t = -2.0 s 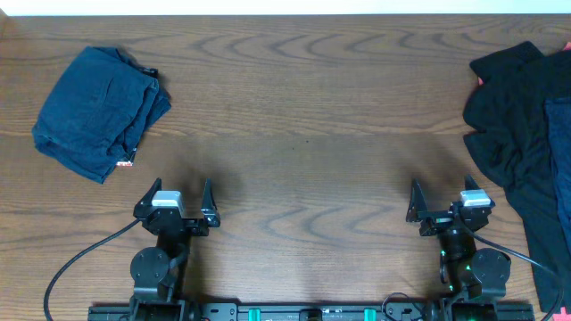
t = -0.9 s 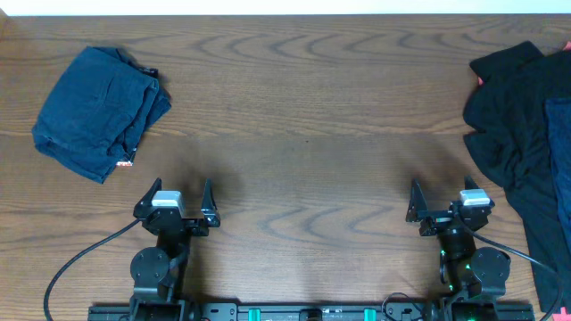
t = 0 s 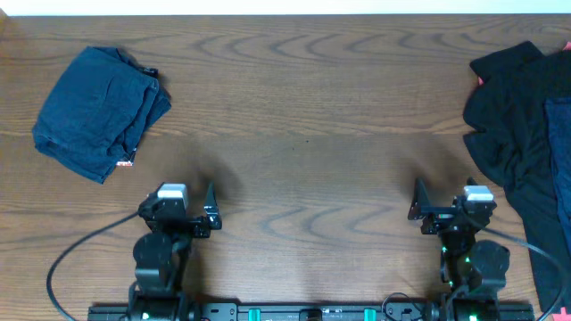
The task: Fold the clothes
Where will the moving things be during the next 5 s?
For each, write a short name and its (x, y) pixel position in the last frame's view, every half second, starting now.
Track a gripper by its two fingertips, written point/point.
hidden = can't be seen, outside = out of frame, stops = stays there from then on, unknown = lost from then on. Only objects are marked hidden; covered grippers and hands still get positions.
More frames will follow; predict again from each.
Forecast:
navy blue shorts: (562, 162) (562, 162) (562, 162) (562, 162) (562, 162) (560, 159) (536, 150) (469, 163) (401, 176) (348, 186) (352, 186)
robot's left gripper: (166, 183)/(211, 184) (167, 170)/(212, 170) (168, 161)/(213, 161) (168, 160)/(213, 160) (168, 159)/(213, 159) (168, 158)/(213, 158) (167, 157)/(213, 157) (167, 157)/(213, 157) (181, 137)/(225, 139) (230, 153)/(267, 160) (251, 156)/(255, 156)
robot's right gripper: (419, 178)/(467, 178) (430, 145)/(477, 152) (515, 98)/(563, 119) (558, 138)/outside (560, 151)/outside outside (485, 37)/(485, 37) (304, 127)/(307, 125) (363, 112)/(391, 110) (404, 170)/(434, 174) (415, 169)/(447, 176)

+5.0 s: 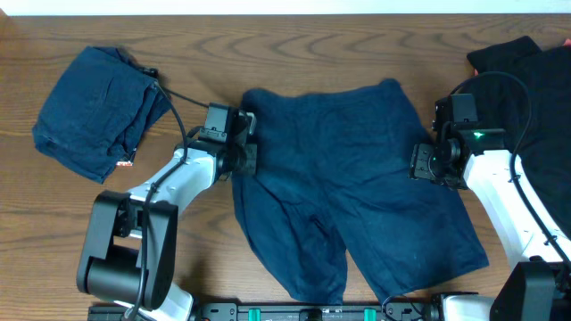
navy blue shorts: (352, 186) (352, 188) (234, 169) (301, 166) (330, 161) (330, 161) (344, 155) (406, 160) (444, 174) stops
robot's left gripper: (251, 156)/(255, 156) (249, 165)/(249, 165) (173, 101)/(174, 100) (325, 85)/(326, 85) (290, 81)/(312, 84) (202, 96)/(223, 86) (199, 108)/(219, 97) (227, 96)/(239, 92) (285, 128)/(303, 127) (327, 163)/(353, 169) (362, 189)/(362, 189)
robot's right gripper: (415, 169)/(447, 176) (411, 161)/(443, 167) (421, 159)/(453, 167) (421, 159)/(454, 168) (400, 154)/(433, 158) (317, 148)/(347, 133) (302, 134)/(303, 134) (478, 153)/(478, 153) (507, 129)/(508, 130) (494, 129)/(497, 130) (493, 131)/(495, 133)

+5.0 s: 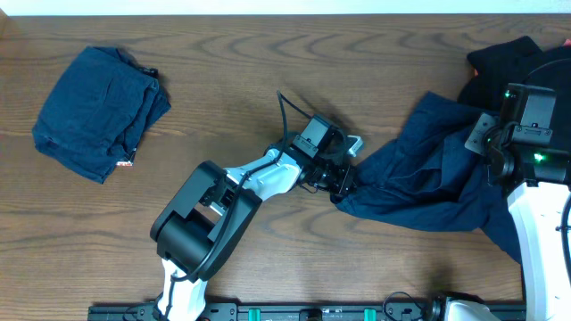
navy blue shorts: (445, 176) (443, 171) (444, 173) (445, 175) (417, 163) (345, 170) (315, 167) (299, 134) (295, 125) (307, 117) (348, 105)
robot's left gripper: (362, 189)/(362, 189) (331, 108)/(331, 108) (339, 141)/(359, 147) (377, 190)/(378, 191) (353, 132)/(354, 133) (301, 128)/(302, 128) (271, 110)/(272, 110) (238, 77)/(239, 76) (237, 72)/(238, 72) (226, 64)/(227, 64) (209, 122)/(239, 116)
robot's right gripper: (493, 131)/(495, 133) (511, 125)/(511, 125) (493, 132)/(496, 133) (492, 132)/(495, 134) (493, 133)/(495, 134) (513, 122)/(516, 123) (460, 126)/(469, 129) (373, 186)/(396, 186) (345, 198)/(357, 194) (409, 127)/(409, 127) (432, 127)/(432, 127)

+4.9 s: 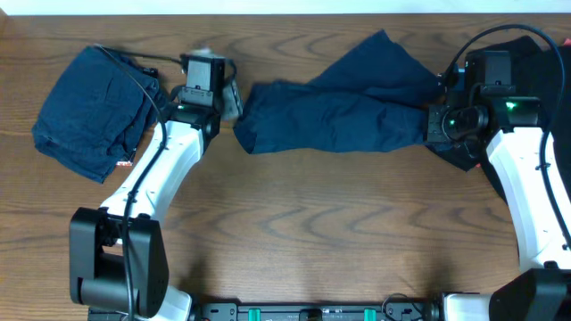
navy blue shorts: (348, 105) (350, 105) (340, 113) (330, 122) (319, 136) (313, 145) (312, 145) (311, 142) (311, 135) (311, 129) (315, 56)
robot's left gripper: (201, 104)/(231, 98) (221, 131)/(255, 125) (247, 123)/(261, 121) (246, 126)/(247, 126) (223, 105)/(224, 105) (234, 120)/(235, 120) (234, 120)/(235, 120) (234, 121)/(235, 121) (211, 102)/(212, 102) (208, 86)/(210, 86) outside
robot's right gripper: (432, 127)/(432, 127) (432, 128)/(432, 128) (432, 129)/(432, 129) (436, 146)/(436, 146) (439, 79)/(466, 81) (396, 166)/(422, 169) (379, 174)/(403, 174) (394, 176)/(394, 176) (475, 89)/(475, 89) (490, 79)/(490, 79) outside

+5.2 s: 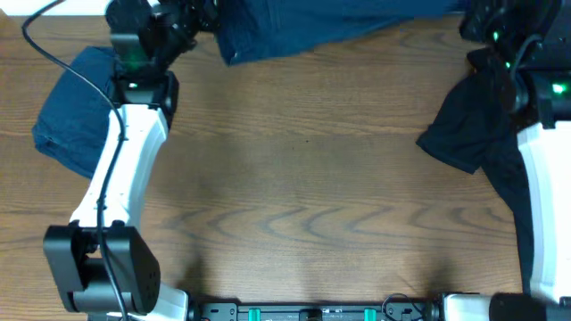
navy blue shorts: (317, 20) (342, 100) (340, 150) (340, 154) (339, 153) (335, 153) (335, 153) (335, 153) (335, 152) (318, 160) (312, 136)
robot's left gripper: outside (248, 159)/(249, 159) (247, 246)/(266, 240) (254, 239)/(271, 231) (257, 231)/(262, 228) (236, 233)/(247, 224) (251, 240)/(261, 230) (249, 236)/(259, 224) (256, 234)/(256, 233) (246, 254)/(247, 253) (224, 188)/(225, 188)
robot's right gripper: (485, 4)/(485, 4) (462, 157)/(462, 157) (455, 208)/(460, 209) (425, 176)/(465, 198) (427, 167)/(465, 194) (422, 175)/(453, 209) (408, 226)/(429, 262) (399, 227)/(414, 264) (407, 251)/(407, 251) (420, 229)/(420, 229) (453, 107)/(453, 107)

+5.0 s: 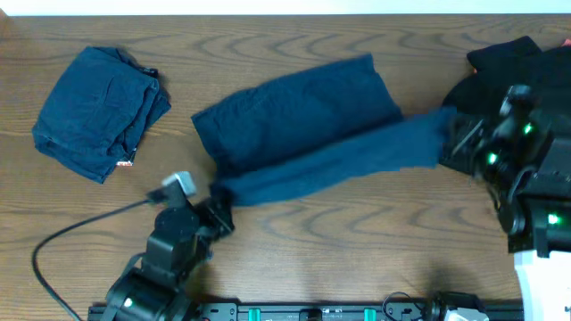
navy blue shorts: (312, 136) (290, 141) (284, 143) (284, 143) (284, 143) (284, 146) (285, 149) (292, 143) (301, 124) (301, 112) (295, 116)
robot's left gripper: (224, 188)/(225, 188) (208, 136)/(209, 135) (213, 160)/(213, 159) (213, 163)/(214, 163) (213, 164)/(214, 163) (213, 164)/(214, 164) (213, 165)/(213, 164) (216, 164)/(216, 164) (189, 122)/(190, 122) (197, 88)/(197, 87) (182, 89)/(199, 77)
robot's right gripper: (453, 107)/(453, 107) (396, 92)/(401, 94) (362, 125)/(377, 135) (356, 126)/(371, 141) (357, 139)/(357, 139) (355, 144)/(361, 150) (360, 150)/(364, 154) (365, 154)/(365, 154) (412, 65)/(412, 65) (391, 42)/(391, 42) (370, 61)/(388, 71)

